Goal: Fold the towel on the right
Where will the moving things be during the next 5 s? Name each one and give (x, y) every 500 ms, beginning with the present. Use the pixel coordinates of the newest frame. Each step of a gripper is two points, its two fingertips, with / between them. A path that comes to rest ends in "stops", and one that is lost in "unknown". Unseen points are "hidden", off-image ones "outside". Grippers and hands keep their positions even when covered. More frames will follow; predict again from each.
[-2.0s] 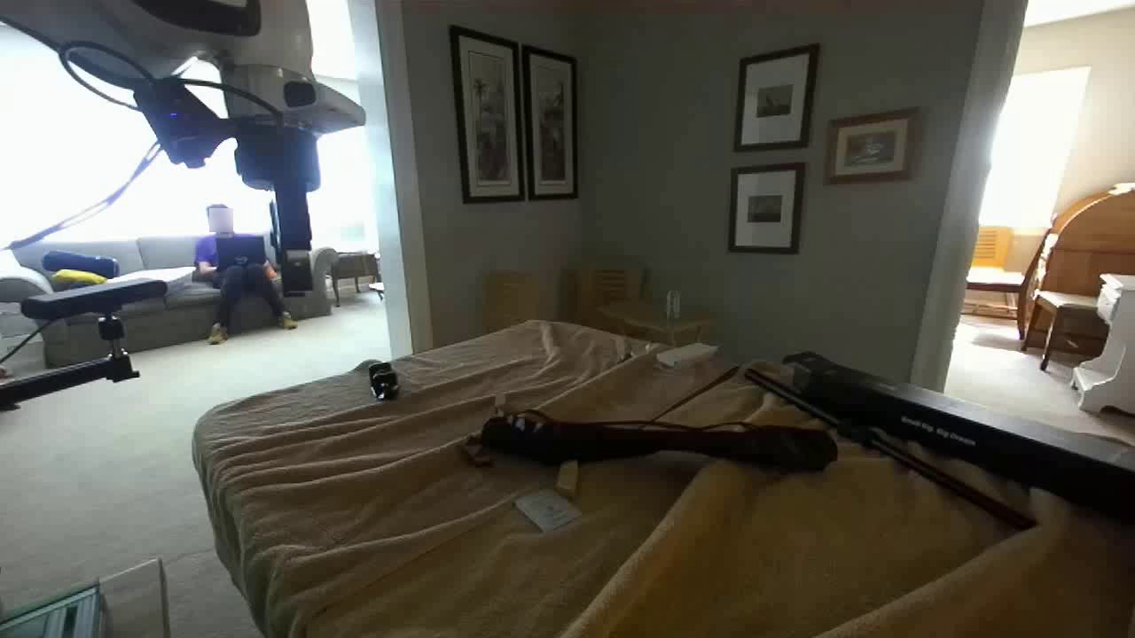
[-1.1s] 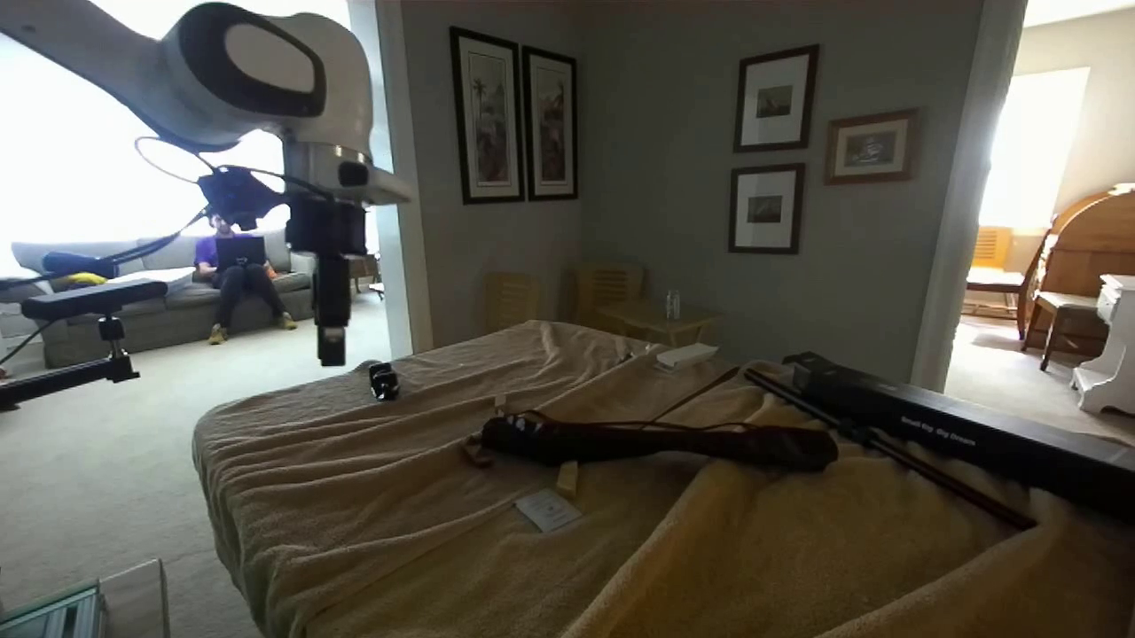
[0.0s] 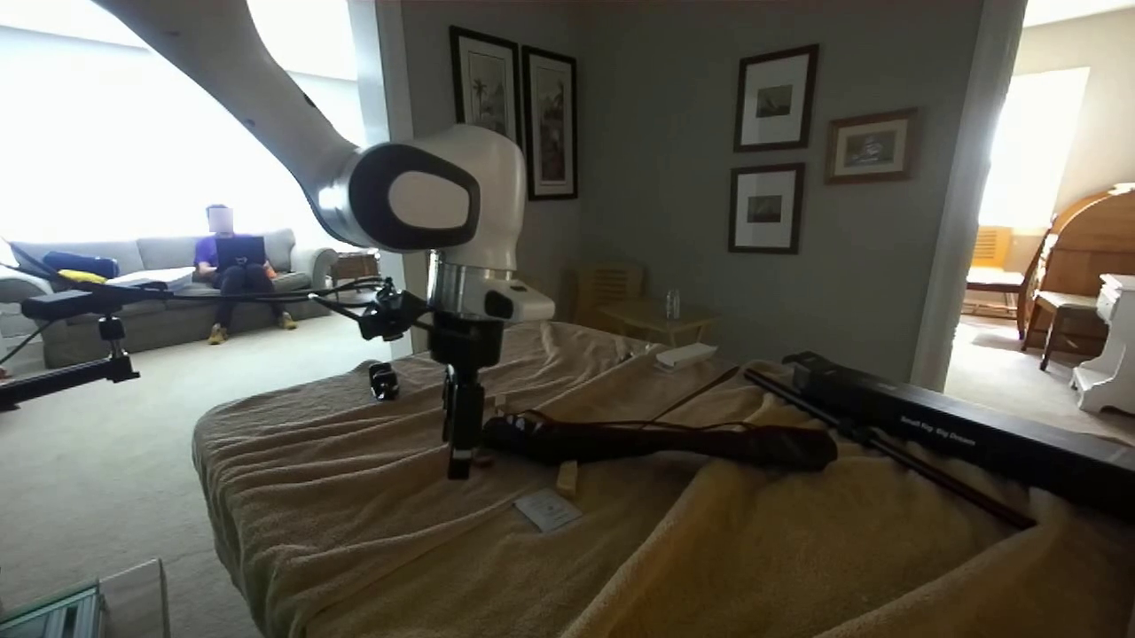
gripper: (459, 478)/(453, 444) (508, 417)/(501, 385) (606, 432)/(587, 395) (648, 434)/(624, 395) (648, 434)/(624, 395) (647, 435)/(624, 395) (549, 523)/(538, 474) (555, 593)/(539, 531) (594, 629)/(567, 560) (612, 632)/(575, 569) outside/(566, 603)

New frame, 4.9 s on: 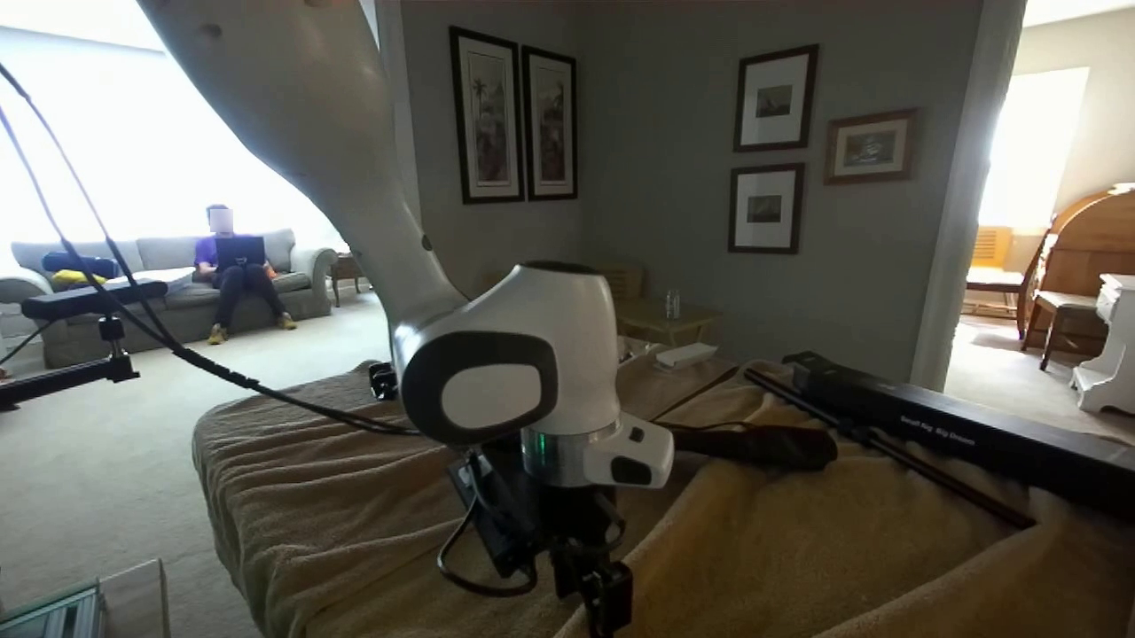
tan towel: (780, 537) (781, 537) (785, 536) (795, 532) (806, 522) (816, 533) (827, 544) stops
small beige scrap: hidden hidden hidden (594, 495) (611, 506) (620, 514) (621, 517) (621, 517) hidden hidden hidden
gripper: outside/(567, 597) outside/(595, 620) (629, 590)/(625, 585) (663, 506)/(659, 502) (742, 395)/(736, 393) (813, 445)/(808, 442) (836, 542)/(831, 538) (857, 577)/(845, 568) (794, 598)/(744, 557) outside/(605, 602) outside

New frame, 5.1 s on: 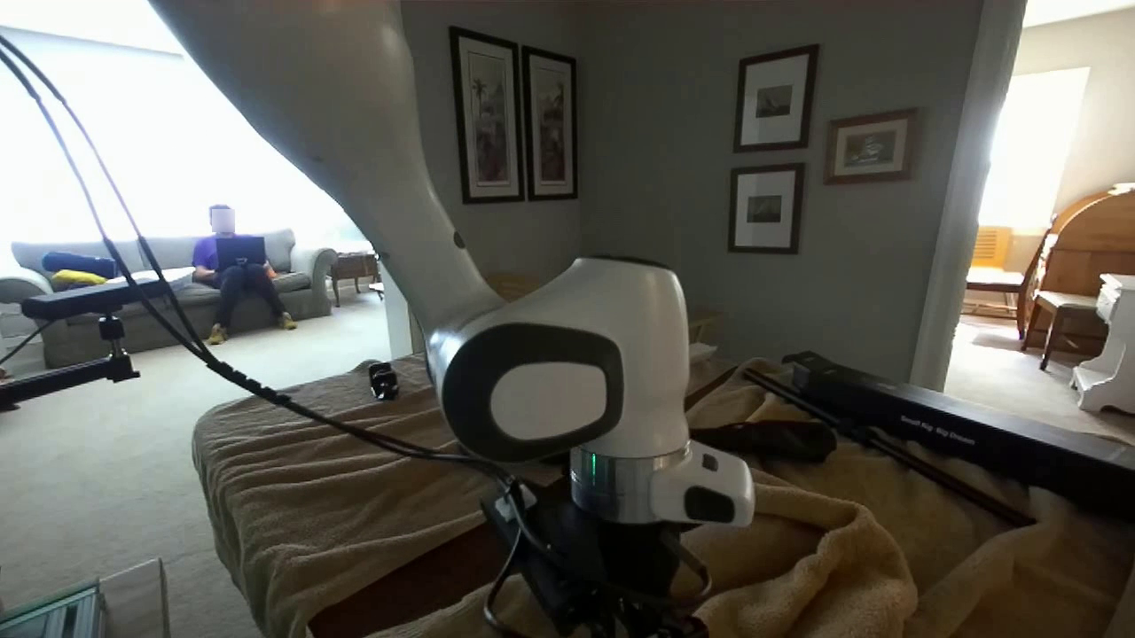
tan towel: (832, 546) (832, 546) (836, 543) (844, 534) (863, 523) (884, 511) (881, 529) (881, 536) (878, 536) (870, 530) (839, 530)
gripper: outside outside outside/(627, 634) (715, 523)/(707, 517) (848, 344)/(838, 342) (892, 391)/(883, 388) (923, 506)/(912, 501) (900, 548)/(890, 542) (915, 562)/(875, 542) (889, 525)/(799, 486) (787, 495)/(703, 457)

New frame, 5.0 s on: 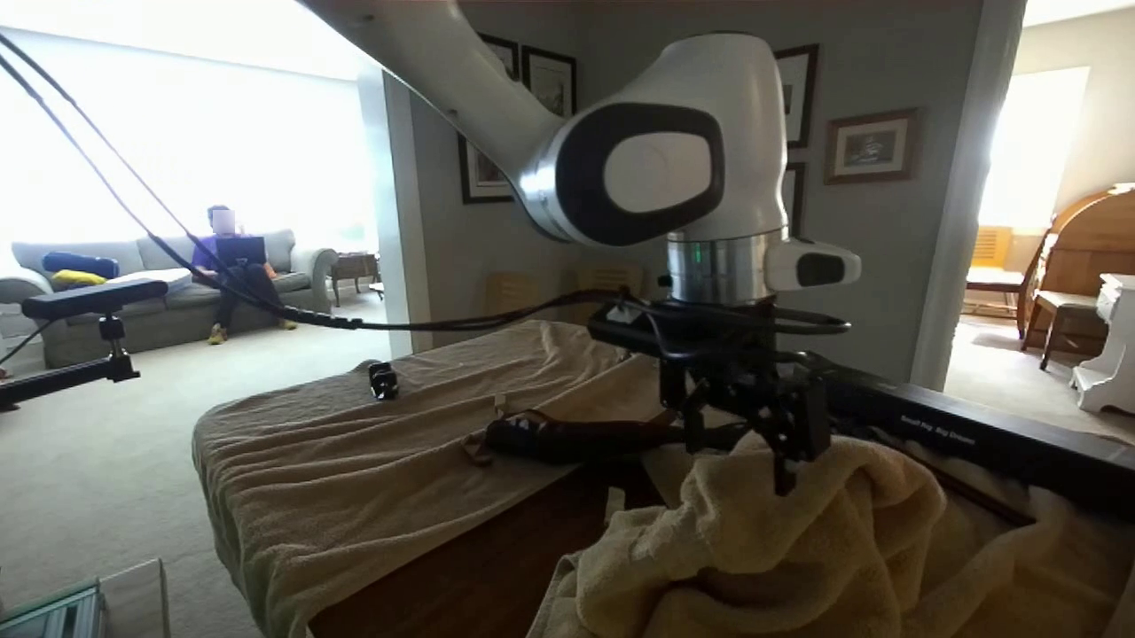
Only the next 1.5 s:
gripper: (787, 495)/(703, 457) (670, 466)/(613, 431) (522, 459)/(484, 431) (466, 435)/(437, 412)

